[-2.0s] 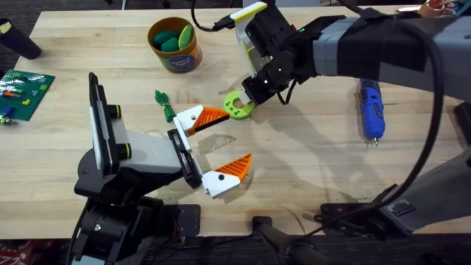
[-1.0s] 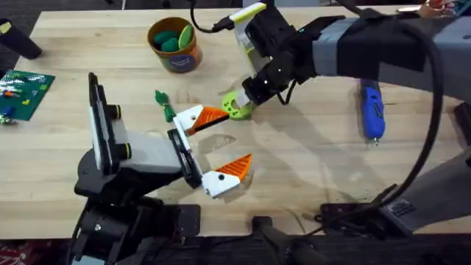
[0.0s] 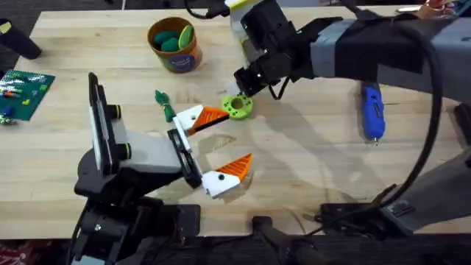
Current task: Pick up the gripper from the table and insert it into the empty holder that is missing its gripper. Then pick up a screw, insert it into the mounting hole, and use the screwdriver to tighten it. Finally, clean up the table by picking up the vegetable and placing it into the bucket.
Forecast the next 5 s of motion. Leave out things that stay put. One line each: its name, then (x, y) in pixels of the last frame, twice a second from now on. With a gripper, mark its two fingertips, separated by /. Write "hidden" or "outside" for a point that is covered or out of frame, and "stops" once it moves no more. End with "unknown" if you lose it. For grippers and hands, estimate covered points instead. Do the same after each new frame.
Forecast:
lime green ring-shaped screw holder: (237, 105) (237, 105) (234, 103) (231, 103) (234, 108) (233, 106) (229, 102) (227, 98) stops
small black screw: (247, 102) (247, 102) hidden (242, 101) (245, 106) (245, 106) hidden hidden hidden hidden (241, 77)
robot's right gripper: (234, 87)/(244, 81) (235, 93)/(246, 86) (239, 91)/(241, 90) (240, 90)/(240, 90) (241, 91)/(241, 91) (238, 95)/(246, 90) (240, 94)/(241, 94) (240, 94)/(240, 94) (240, 81)/(240, 81) (242, 85)/(242, 85) (242, 70)/(242, 70)

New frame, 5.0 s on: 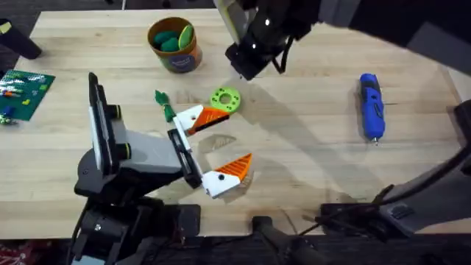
robot's right gripper: (242, 70)/(242, 70) (209, 72)/(209, 72) (189, 93)/(189, 93) (190, 102)/(190, 102) (187, 107)/(187, 107) stops

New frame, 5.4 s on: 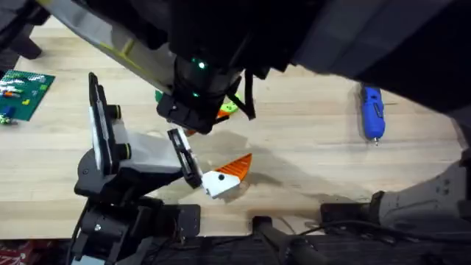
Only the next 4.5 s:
robot's right gripper: (190, 107)/(190, 107) (191, 111)/(191, 111) (193, 112)/(193, 112) (192, 112)/(192, 112) (188, 112)/(188, 112) (192, 114)/(192, 114) (195, 115)/(195, 115) (193, 114)/(193, 114) (189, 119)/(199, 102) (187, 122)/(209, 85)

